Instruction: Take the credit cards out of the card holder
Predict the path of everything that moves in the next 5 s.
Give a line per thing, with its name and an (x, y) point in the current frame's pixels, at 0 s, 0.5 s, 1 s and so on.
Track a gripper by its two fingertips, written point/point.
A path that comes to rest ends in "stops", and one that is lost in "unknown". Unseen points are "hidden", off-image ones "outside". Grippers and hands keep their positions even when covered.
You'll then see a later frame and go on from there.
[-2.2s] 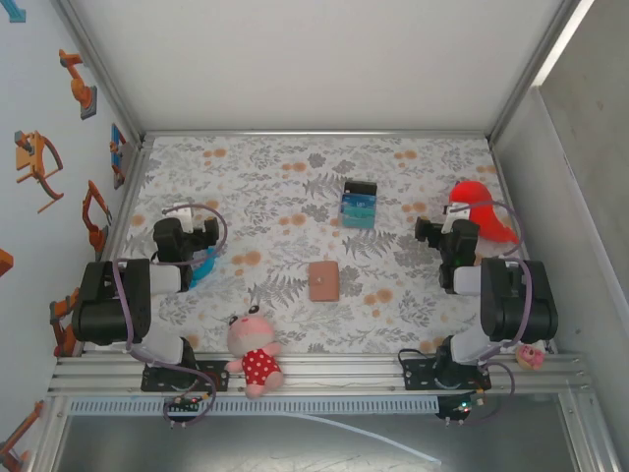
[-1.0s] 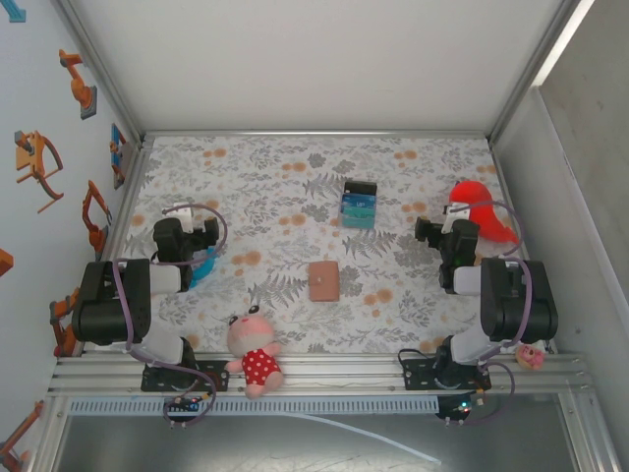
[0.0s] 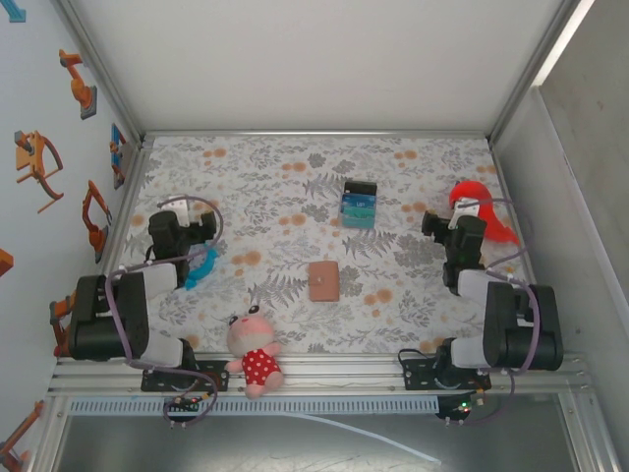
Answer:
pink leather card holder: (323, 281) (323, 281) (323, 281) (323, 281) (323, 281) (323, 281) (323, 281) (322, 279) (320, 275) (320, 269) (325, 261)
robot's left gripper: (175, 216)/(208, 215) (169, 200)/(205, 195) (225, 229)/(258, 226) (285, 249)/(318, 254) (302, 273)/(333, 281) (306, 280)/(337, 291) (293, 277)/(322, 293) (301, 278)/(325, 300) (305, 277)/(320, 291) (299, 264)/(313, 278) (303, 257)/(317, 272)
robot's right gripper: (434, 212)/(468, 218) (440, 212)/(474, 225) (418, 226)/(453, 238) (407, 227)/(441, 239) (407, 229)/(441, 240) (407, 229)/(441, 240) (406, 230)/(440, 241) (399, 228)/(433, 238) (369, 236)/(400, 244) (341, 242)/(359, 252) (333, 232)/(343, 245)

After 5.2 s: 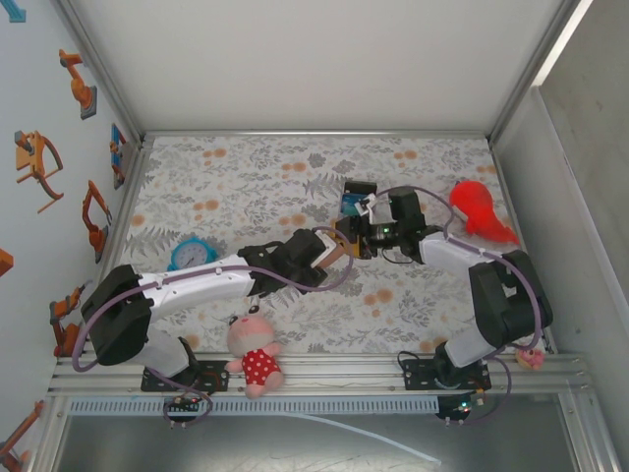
pink leather card holder: (326, 258) (329, 251) (326, 221) (321, 186) (316, 182) (310, 179) (306, 181) (310, 204) (316, 216) (323, 212) (330, 207)
robot's left gripper: (305, 257)/(318, 272) (301, 246)/(325, 271) (263, 224)/(299, 231) (260, 206)/(287, 201) (287, 191)/(306, 187) (303, 177)/(305, 176) (290, 172)/(293, 172) (289, 199)/(293, 201) (312, 218)/(313, 222) (317, 222)/(318, 226) (285, 191)/(305, 214)
robot's right gripper: (328, 235)/(337, 247) (328, 240)/(329, 242) (336, 217)/(337, 219) (336, 181)/(337, 183) (326, 172)/(326, 173) (325, 171)/(325, 172) (325, 169)/(326, 178) (342, 196)/(358, 185) (329, 234)/(339, 211) (326, 241)/(327, 235) (334, 233)/(336, 231)

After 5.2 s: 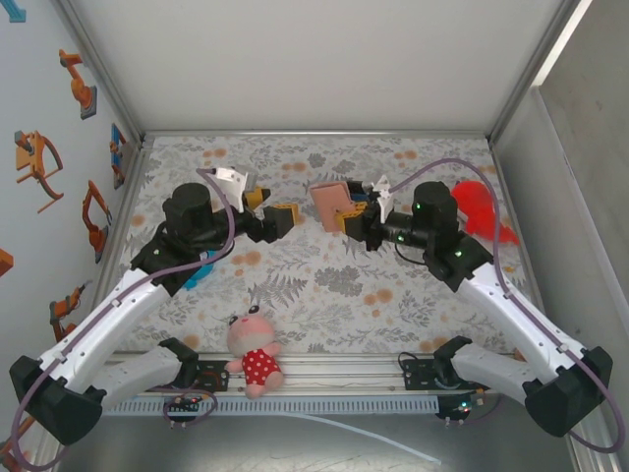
pink leather card holder: (333, 206) (330, 185) (326, 186) (322, 190) (321, 193) (319, 195) stops
robot's left gripper: (271, 192)/(295, 209) (298, 191)/(314, 201) (312, 189)/(318, 196) (315, 195)/(316, 196) (301, 194)/(303, 196) (307, 200)/(309, 201) stops
robot's right gripper: (337, 217)/(339, 214) (330, 196)/(332, 194) (327, 197)/(328, 196) (327, 205)/(335, 198) (351, 197)/(362, 195) (328, 200)/(340, 199) (318, 198)/(329, 198) stops

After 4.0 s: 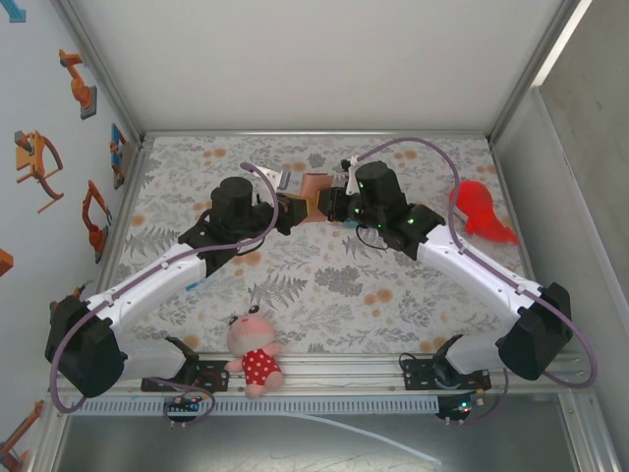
robot's left gripper: (309, 201)/(310, 203) (308, 201)/(310, 202) (308, 201)/(310, 202) (308, 201)/(310, 202) (303, 197)/(305, 198) (294, 201)/(296, 203) (298, 203)/(299, 205) (301, 200)/(301, 201) (304, 205)/(304, 206) (306, 202)/(306, 204) (309, 198)/(309, 200)
robot's right gripper: (319, 198)/(324, 198) (320, 197)/(324, 198) (322, 198)/(325, 198) (323, 198)/(326, 198) (331, 203)/(336, 203) (326, 209)/(351, 201) (328, 211)/(341, 202) (329, 211)/(336, 203) (327, 208)/(332, 202) (329, 203)/(331, 197) (329, 196)/(329, 196)

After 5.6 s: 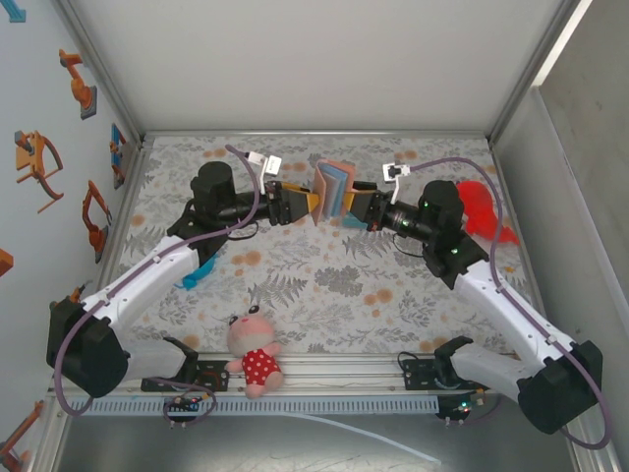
robot's left gripper: (309, 194)/(317, 202) (311, 197)/(326, 210) (321, 202)/(335, 214) (320, 203)/(325, 207) (325, 204)/(325, 204) (328, 203)/(328, 203) (324, 199)/(336, 210) (327, 203)/(342, 216) (329, 203)/(345, 216) (334, 208)/(337, 212) (327, 208)/(328, 209)
robot's right gripper: (344, 196)/(345, 196) (347, 198)/(348, 198) (349, 198)/(349, 198) (349, 199)/(349, 199) (340, 209)/(350, 206) (344, 209)/(348, 207) (352, 207)/(352, 207) (355, 206)/(356, 206) (360, 211)/(361, 211) (356, 212)/(357, 212) (353, 219)/(362, 215)

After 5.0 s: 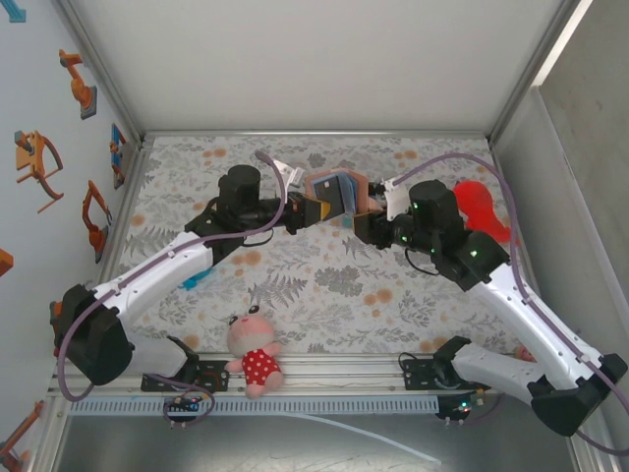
robot's right gripper: (353, 219)/(362, 215) (346, 219)/(357, 212) (335, 224)/(362, 207) (331, 226)/(359, 209) (333, 222)/(360, 206) (340, 216)/(365, 204) (345, 216)/(378, 201) (335, 222)/(363, 205) (331, 223)/(359, 206) (336, 217)/(363, 204) (332, 222)/(359, 206)

